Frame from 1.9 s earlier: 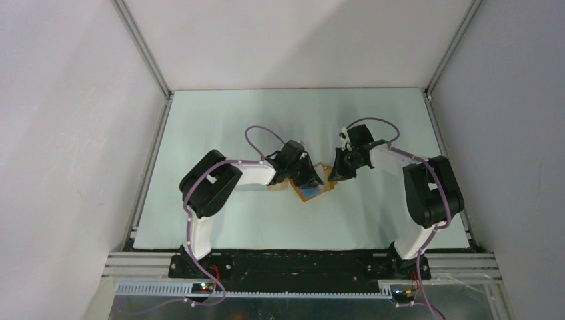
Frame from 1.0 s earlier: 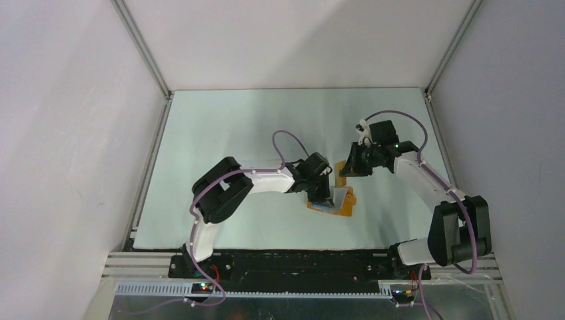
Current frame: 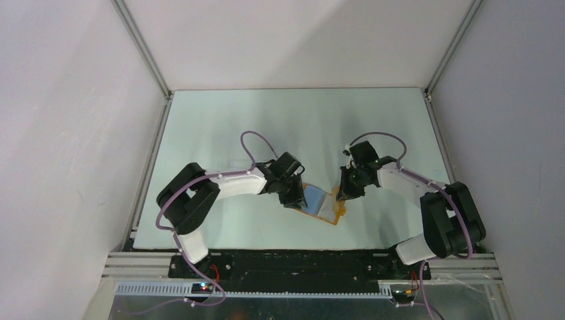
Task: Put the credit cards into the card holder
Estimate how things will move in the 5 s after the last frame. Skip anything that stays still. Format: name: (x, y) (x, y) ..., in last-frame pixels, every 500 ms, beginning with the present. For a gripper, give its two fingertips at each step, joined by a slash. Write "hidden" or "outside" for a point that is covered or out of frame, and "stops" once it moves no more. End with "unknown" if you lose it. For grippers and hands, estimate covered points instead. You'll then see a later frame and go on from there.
gold credit card: (337, 196) (330, 193) (326, 198) (324, 205) (323, 204) (324, 201) (324, 200) (322, 200) (318, 199) stops
robot's right gripper: (338, 199)/(338, 199) (327, 191)/(327, 191) (326, 198)/(326, 198) (326, 206)/(326, 206) (322, 204)/(322, 204) (322, 199)/(322, 199) (322, 200)/(322, 200) (321, 199)/(321, 199) (316, 198)/(316, 198) (312, 197)/(316, 199) (304, 197)/(317, 199)

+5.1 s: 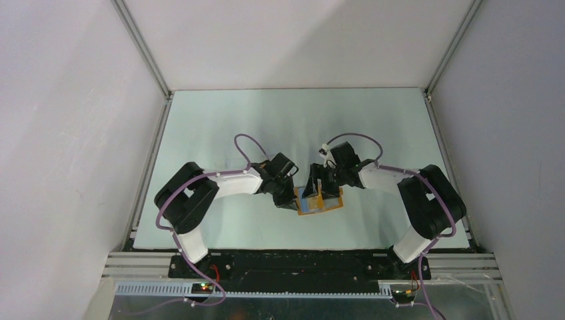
orange card holder with blue sleeves: (320, 199) (318, 199) (324, 203) (326, 204) (328, 205) (329, 205) (324, 206) stops
gold credit card: (313, 200) (311, 201) (319, 204) (322, 204) (323, 205) (324, 205) (316, 206) stops
robot's left gripper: (297, 208)/(297, 208) (297, 209)/(297, 209) (299, 209)/(299, 209) (298, 208)/(300, 208) (297, 206)/(303, 204) (300, 205)/(307, 203) (303, 205)/(307, 204) (297, 206)/(301, 205) (291, 202)/(302, 199) (305, 202)/(311, 200) (303, 205)/(309, 203)
robot's right gripper: (303, 197)/(316, 199) (299, 197)/(312, 199) (305, 204)/(323, 204) (309, 204)/(327, 204) (315, 204)/(333, 203) (320, 209)/(332, 208) (320, 209)/(324, 209) (314, 205)/(319, 205) (326, 212)/(326, 212) stops

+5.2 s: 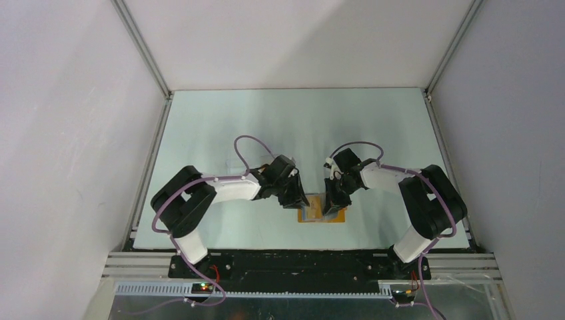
orange card holder with blue sleeves: (321, 208) (321, 208) (328, 208) (334, 208) (342, 208) (346, 209) (350, 209) (352, 210) (353, 210) (352, 210) (341, 207)
gold credit card: (313, 208) (315, 205) (324, 205) (334, 204) (344, 206) (348, 207) (347, 208) (345, 208) (345, 208) (344, 208) (333, 206)
robot's left gripper: (302, 206)/(308, 204) (309, 203)/(311, 203) (316, 203)/(322, 201) (321, 207)/(328, 206) (327, 205)/(334, 203) (332, 204)/(342, 202) (338, 205)/(348, 203) (338, 204)/(348, 202) (333, 203)/(340, 202) (327, 202)/(334, 201) (311, 197)/(319, 194)
robot's right gripper: (324, 214)/(324, 214) (324, 214)/(324, 214) (324, 214)/(324, 214) (331, 207)/(334, 208) (336, 197)/(345, 198) (333, 196)/(346, 198) (334, 182)/(345, 187) (343, 180)/(352, 185) (353, 200)/(353, 200) (357, 212)/(357, 212) (341, 209)/(341, 209)

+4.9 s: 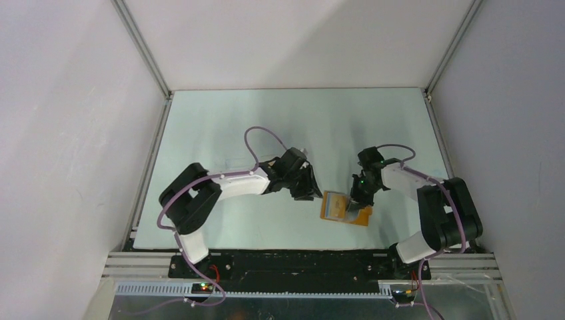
orange card holder with blue sleeves: (346, 208) (326, 206) (324, 206) stops
gold credit card: (337, 206) (318, 205) (317, 205) (316, 204) (318, 203) hidden hidden hidden hidden hidden hidden
robot's left gripper: (314, 198)/(321, 195) (308, 199)/(314, 197) (307, 200)/(314, 198) (305, 199)/(312, 197) (311, 198)/(314, 198) (322, 197)/(327, 196) (325, 202)/(332, 201) (330, 207)/(342, 204) (311, 179)/(321, 175) (259, 167)/(268, 162) (263, 169)/(269, 166)
robot's right gripper: (347, 210)/(347, 210) (328, 208)/(328, 208) (326, 207)/(326, 207) (325, 208)/(325, 208) (325, 208)/(325, 208) (324, 208)/(324, 208) (334, 201)/(336, 201) (343, 194)/(346, 195) (327, 185)/(336, 187) (291, 166)/(300, 169) (280, 163)/(285, 165)

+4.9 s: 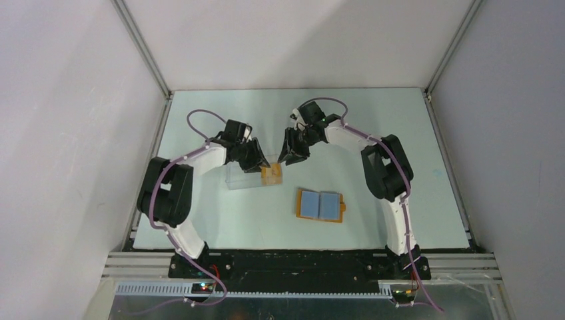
robot's left gripper: (262, 169)/(269, 166) (264, 170)/(270, 168) (271, 170)/(275, 168) (262, 172)/(268, 171) (267, 172)/(270, 172) (269, 172)/(270, 172) (274, 166)/(275, 166) (268, 170)/(274, 169) (263, 175)/(270, 173) (259, 174)/(267, 172) (264, 175)/(267, 174)

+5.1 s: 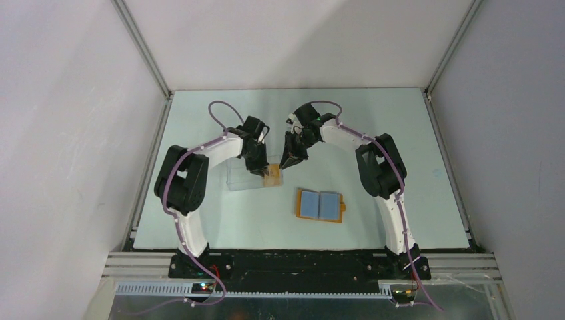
robot's left gripper: (265, 175)/(268, 174) (269, 175)/(274, 174) (264, 173)/(271, 171) (265, 175)/(271, 174) (268, 174)/(273, 173) (268, 174)/(273, 173) (274, 169)/(279, 168) (267, 173)/(272, 172) (266, 175)/(272, 173) (267, 175)/(270, 174) (274, 173)/(275, 173)

